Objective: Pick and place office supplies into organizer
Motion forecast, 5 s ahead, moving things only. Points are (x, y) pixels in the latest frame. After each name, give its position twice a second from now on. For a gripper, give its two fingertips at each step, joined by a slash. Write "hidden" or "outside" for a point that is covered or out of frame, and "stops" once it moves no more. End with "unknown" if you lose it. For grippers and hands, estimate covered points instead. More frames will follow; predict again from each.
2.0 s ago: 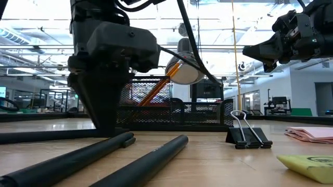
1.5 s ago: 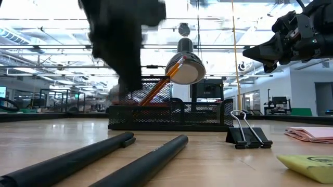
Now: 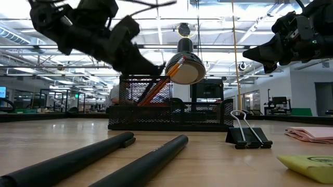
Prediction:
black pen: (148, 89) (147, 96) (147, 102) stops
black pen: (68, 162) (68, 162) (68, 162) (68, 162) (68, 162) (67, 155) (67, 148) (67, 141) (145, 32) (155, 18) (160, 45)
robot's left gripper: (161, 73)/(161, 72) (163, 75)/(164, 72) (156, 49)/(160, 39) (138, 81)/(144, 75) (113, 110)/(144, 102) (98, 137)/(132, 135) (90, 156)/(113, 160) (107, 156)/(108, 157) (185, 13)/(186, 12) (175, 2)/(176, 1) (168, 30)/(169, 29)

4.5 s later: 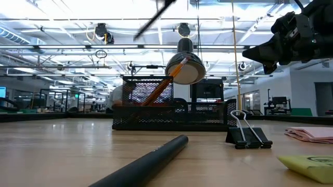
black pen: (155, 18) (160, 45) (157, 67) (152, 88) (149, 96) (148, 96) (148, 96) (148, 96) (148, 96) (148, 96) hidden
robot's left gripper: (175, 2)/(176, 1) (168, 30)/(169, 29) (166, 52)/(166, 52) (168, 73)/(168, 73) (166, 77)/(168, 73) (155, 53)/(160, 48) (165, 56)/(178, 43) (170, 81)/(202, 56) (165, 93)/(203, 67) (160, 151)/(202, 139) (152, 171)/(175, 173)
robot's right gripper: (244, 66)/(244, 66) (244, 65)/(244, 66) (244, 65)/(244, 66) (244, 65)/(244, 66) (244, 65)/(244, 66) (244, 65)/(244, 65) (244, 64)/(244, 64) (244, 61)/(244, 61) (244, 60)/(244, 61) stops

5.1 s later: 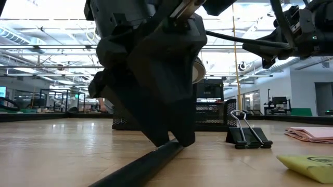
black pen: (143, 166) (119, 153) (113, 135) (137, 54) (148, 29) (150, 65) (144, 79) (144, 83) (144, 97) (148, 96) (148, 96)
robot's left gripper: (151, 178)/(171, 182) outside (164, 172)/(165, 174) (195, 4)/(196, 2) (160, 2)/(160, 2) (160, 50)/(160, 49) (151, 64)/(151, 63) (154, 63)/(155, 62) (162, 80)/(162, 80) (167, 66)/(169, 61) (125, 21)/(125, 20)
robot's right gripper: (244, 58)/(244, 58) (244, 62)/(244, 62) (244, 61)/(244, 61) (244, 62)/(244, 62) (244, 60)/(244, 60) (244, 60)/(244, 61) (244, 62)/(244, 63) (244, 61)/(244, 62) (244, 61)/(244, 62) (243, 63)/(243, 64) (247, 65)/(247, 65)

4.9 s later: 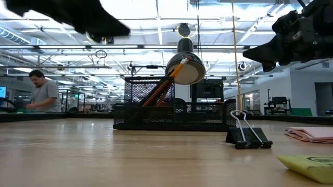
robot's left gripper: (133, 35)/(132, 32) (114, 55)/(114, 55) (118, 60)/(118, 59) (121, 62)/(121, 61) stops
robot's right gripper: (245, 66)/(245, 66) (257, 67)/(257, 67) (260, 62)/(259, 62) (260, 44)/(248, 52) (250, 57)/(240, 63) (289, 96)/(271, 103) (266, 67)/(245, 79) (249, 94)/(225, 104) (238, 109)/(218, 116) (247, 119)/(225, 124) (240, 127)/(219, 131)

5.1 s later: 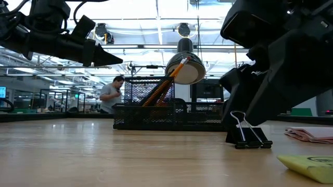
black binder clip: (248, 133) (240, 131) (209, 117) (177, 103) (153, 93) (155, 98) (156, 104) (155, 118) stops
robot's right gripper: (239, 127)/(220, 130) (223, 118)/(222, 118) (163, 30)/(163, 30) (146, 71)/(146, 71) (148, 85)/(148, 85) (150, 92)/(150, 92) (151, 97)/(152, 96) (165, 67)/(165, 66) (287, 58)/(277, 62) outside outside

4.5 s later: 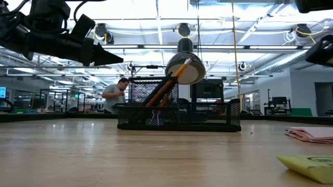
pink sticky notes: (314, 135) (314, 135) (314, 135) (301, 132) stops
robot's right gripper: outside outside outside outside (271, 48)/(271, 48) (259, 58)/(258, 59) outside/(303, 81) outside/(318, 119) outside/(318, 127) outside/(311, 123) outside/(313, 127)

